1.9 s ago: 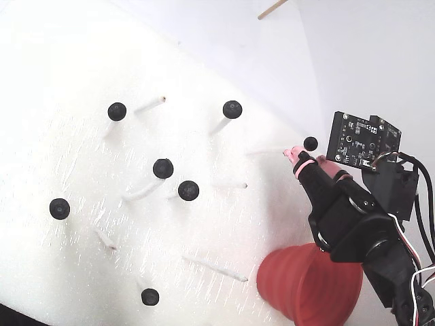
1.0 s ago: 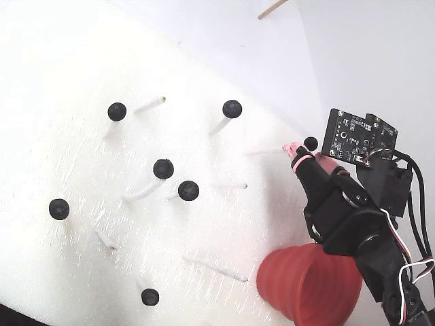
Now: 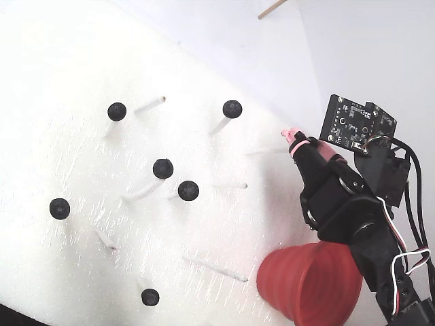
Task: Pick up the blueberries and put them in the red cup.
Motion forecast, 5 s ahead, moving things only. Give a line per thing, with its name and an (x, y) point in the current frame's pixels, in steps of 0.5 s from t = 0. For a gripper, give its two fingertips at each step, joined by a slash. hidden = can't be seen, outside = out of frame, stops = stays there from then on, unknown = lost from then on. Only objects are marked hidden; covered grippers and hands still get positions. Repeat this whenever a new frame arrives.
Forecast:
dark blueberry: (311, 143) (312, 143) (313, 143) (314, 143) (319, 143) (329, 151) (346, 165) (359, 197) (374, 225) (379, 246) (373, 267)
black gripper with pink fingertips: (292, 132)/(319, 144) (296, 130)/(320, 142) (300, 132)/(320, 142) (302, 133)/(321, 142) (307, 135)/(326, 142) (316, 143)/(335, 150) (333, 157)/(352, 164) (346, 188)/(364, 195) (360, 215)/(379, 224) (365, 236)/(384, 247) (359, 258)/(377, 270)

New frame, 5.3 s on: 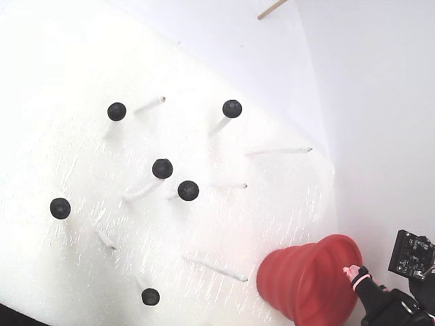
black gripper with pink fingertips: (353, 270)/(371, 281) (350, 272)/(368, 282) (346, 274)/(366, 284) (342, 272)/(362, 281) (335, 256)/(357, 262) (328, 240)/(351, 243) (323, 224)/(348, 226) (289, 221)/(319, 220) (256, 219)/(287, 217) (231, 217)/(262, 214) (208, 214)/(238, 212)

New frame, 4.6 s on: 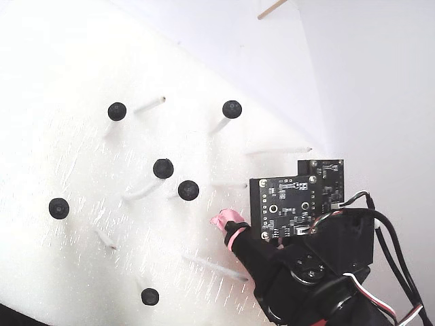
black gripper with pink fingertips: (226, 216)/(258, 214) (203, 214)/(233, 211) (193, 207)/(221, 204) (184, 200)/(211, 198) (177, 198)/(204, 194) (171, 195)/(197, 191) (170, 189)/(195, 186) (174, 185)/(196, 183) (176, 186)/(198, 183) (187, 180)/(210, 179) (202, 178)/(226, 178)

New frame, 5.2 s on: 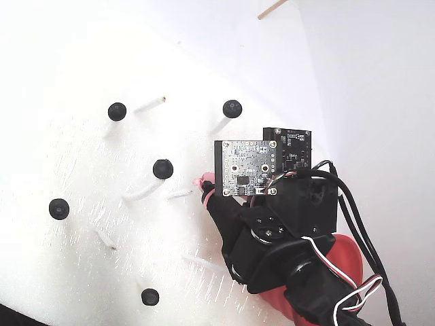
dark blueberry: hidden (242, 191) (264, 200) (284, 213) (302, 228) (321, 244) (336, 258) (341, 272) (343, 283) hidden hidden
black gripper with pink fingertips: (207, 179)/(232, 179) (227, 187)/(252, 188) (249, 195)/(275, 197) (269, 208)/(294, 210) (287, 223)/(311, 225) (306, 239)/(327, 241) (323, 253)/(342, 256) (329, 267)/(347, 270) (332, 279)/(349, 282) (330, 280)/(349, 286) (328, 276)/(349, 282)

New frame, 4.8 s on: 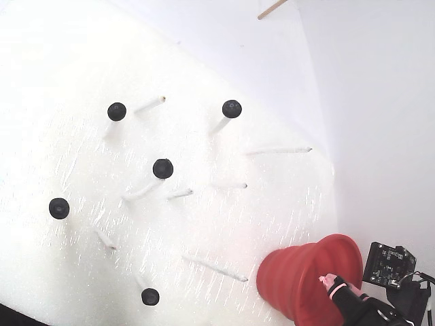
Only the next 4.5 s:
black gripper with pink fingertips: (329, 279)/(349, 286) (326, 270)/(347, 276) (321, 256)/(342, 261) (313, 240)/(337, 244) (306, 228)/(331, 230) (297, 212)/(324, 213) (274, 200)/(304, 200) (255, 186)/(285, 185) (242, 167)/(272, 166) (233, 154)/(263, 153)

